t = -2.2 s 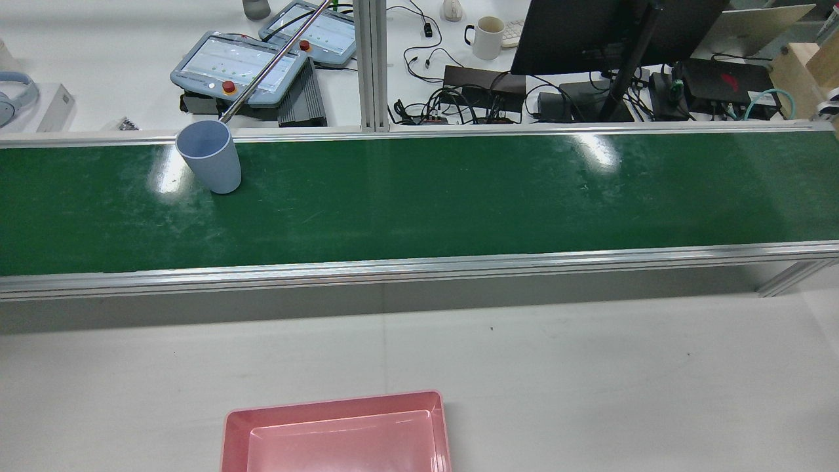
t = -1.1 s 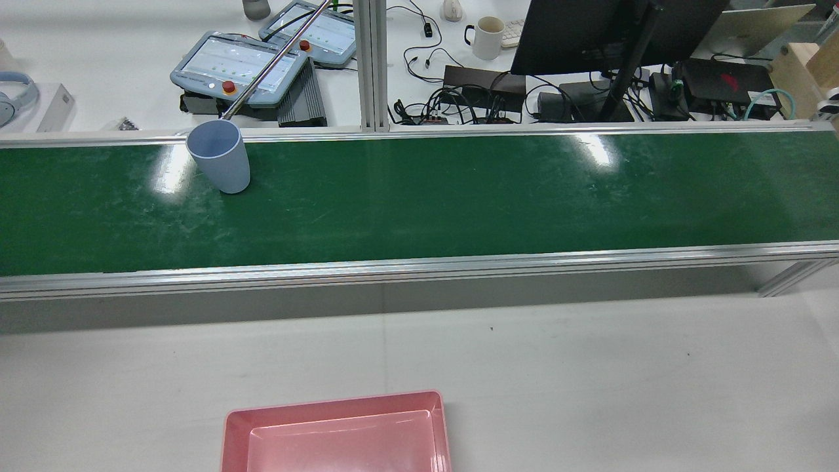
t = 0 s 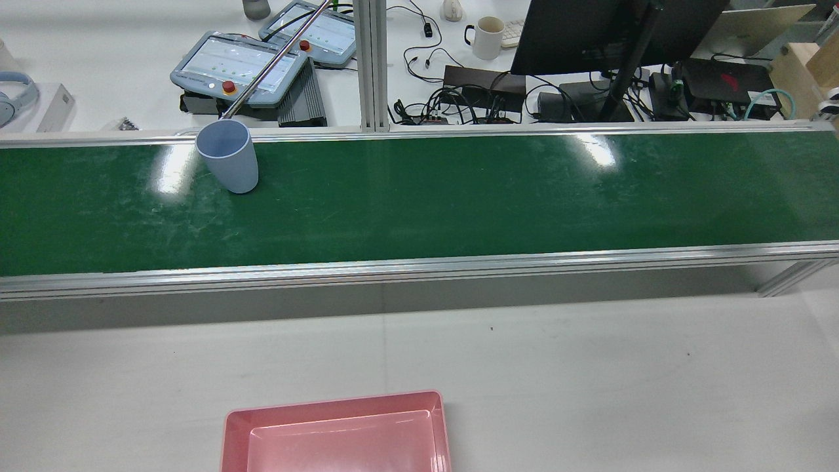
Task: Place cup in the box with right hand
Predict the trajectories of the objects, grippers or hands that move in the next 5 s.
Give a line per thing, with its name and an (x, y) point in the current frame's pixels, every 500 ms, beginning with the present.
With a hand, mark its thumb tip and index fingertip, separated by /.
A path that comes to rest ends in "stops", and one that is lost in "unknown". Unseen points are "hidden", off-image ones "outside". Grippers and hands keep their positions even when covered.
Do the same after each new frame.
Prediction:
light blue cup: (228, 155) (232, 155) (236, 155) (240, 154) (244, 154) (247, 154) (251, 153) (255, 153) (258, 153) stops

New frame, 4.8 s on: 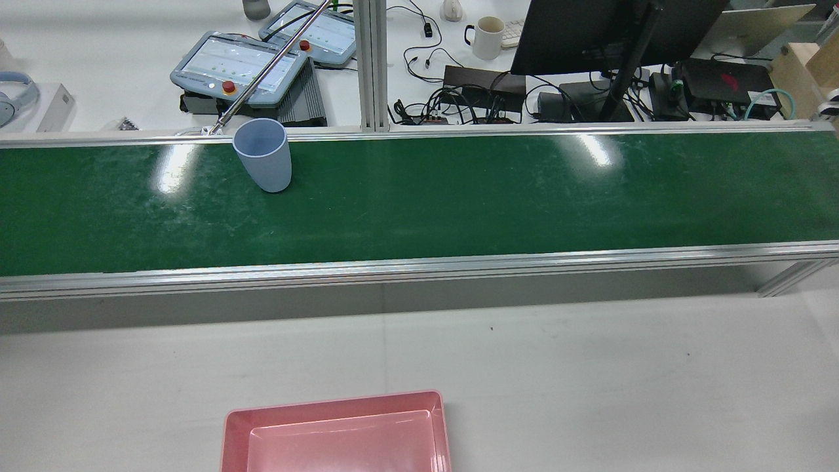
light blue cup: (264, 153) (267, 153) (270, 153) (274, 153) (277, 153) (280, 153) (284, 153) (287, 153) (291, 153) stops

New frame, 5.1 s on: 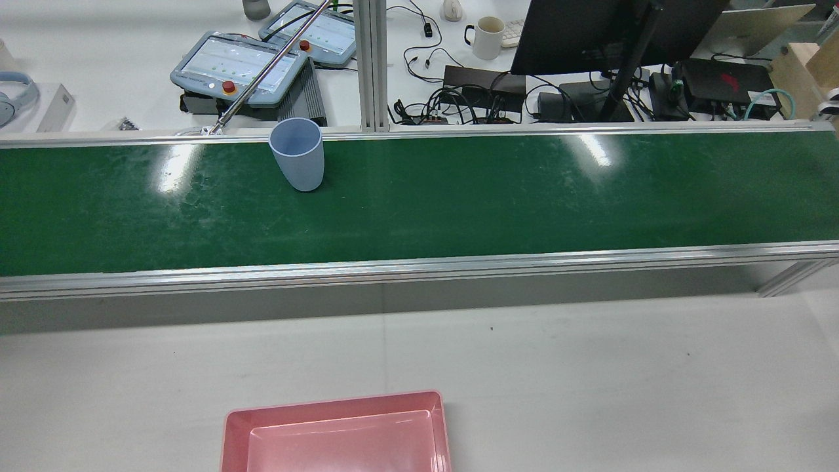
light blue cup: (298, 153) (302, 153) (306, 153) (310, 153) (314, 153) (318, 153) (321, 153) (325, 152) (329, 152) (332, 152) (336, 152)

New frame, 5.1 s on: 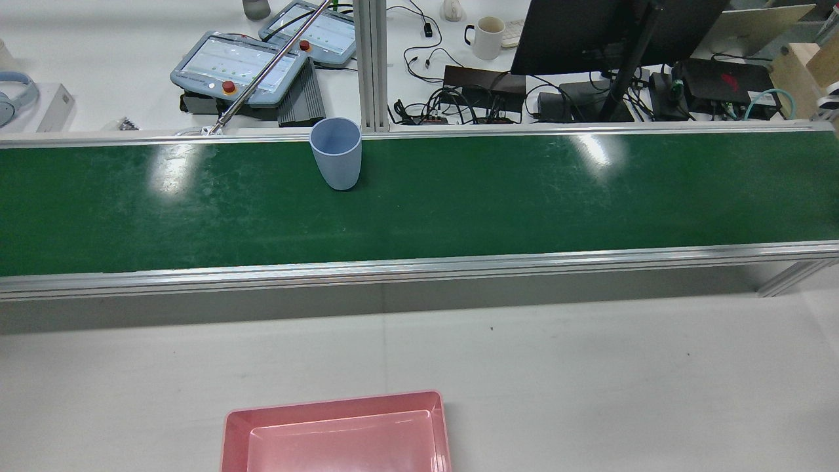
light blue cup: (337, 152) (340, 152) (344, 152) (347, 152) (351, 152) (355, 152) (358, 152) (362, 152) (364, 152) stops
right robot hand: outside outside outside outside outside (835, 141)/(800, 104) (827, 133)/(786, 94) (781, 126)/(746, 87) (686, 114)/(664, 79) (580, 109)/(559, 77) (504, 128)/(494, 86)

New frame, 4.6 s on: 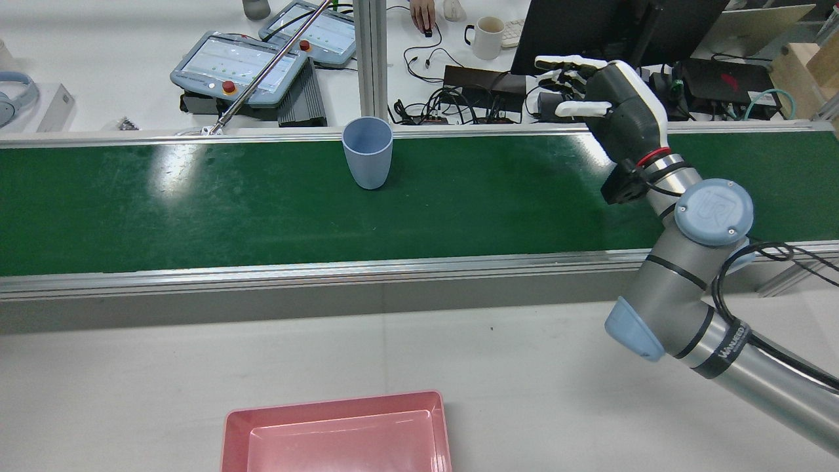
light blue cup: (368, 152) (371, 151) (374, 151) (377, 151) (380, 151) (383, 151) (387, 151) (390, 151) (394, 151) (398, 151) (401, 151)
right robot hand: (557, 110)/(537, 77) (493, 132)/(486, 89) (477, 148)/(473, 100) (468, 157)/(463, 106) (472, 159)/(462, 106) (469, 161)/(461, 108) (459, 159)/(453, 107) (449, 158)/(445, 106) (439, 158)/(438, 104) (432, 160)/(432, 103) (427, 162)/(428, 105)

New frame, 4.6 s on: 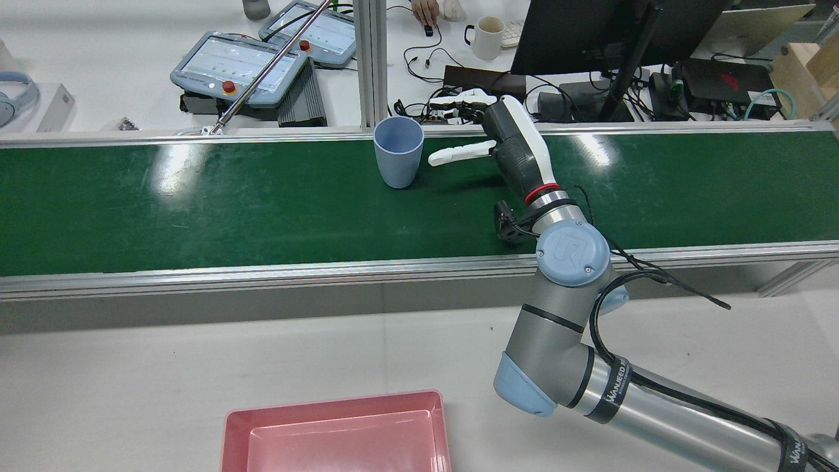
light blue cup: (399, 151) (402, 151) (405, 151) (408, 151) (412, 151) (416, 151) (419, 151) (423, 150) (427, 150) (430, 149) (434, 149)
right robot hand: (430, 160)/(431, 102) (427, 163)/(428, 106) (424, 166)/(424, 109) (421, 168)/(421, 111) (423, 166)/(423, 108) (424, 165)/(423, 106) (426, 167)/(425, 107) (429, 169)/(427, 110) (432, 172)/(429, 112) (435, 176)/(433, 113) (440, 174)/(438, 114)

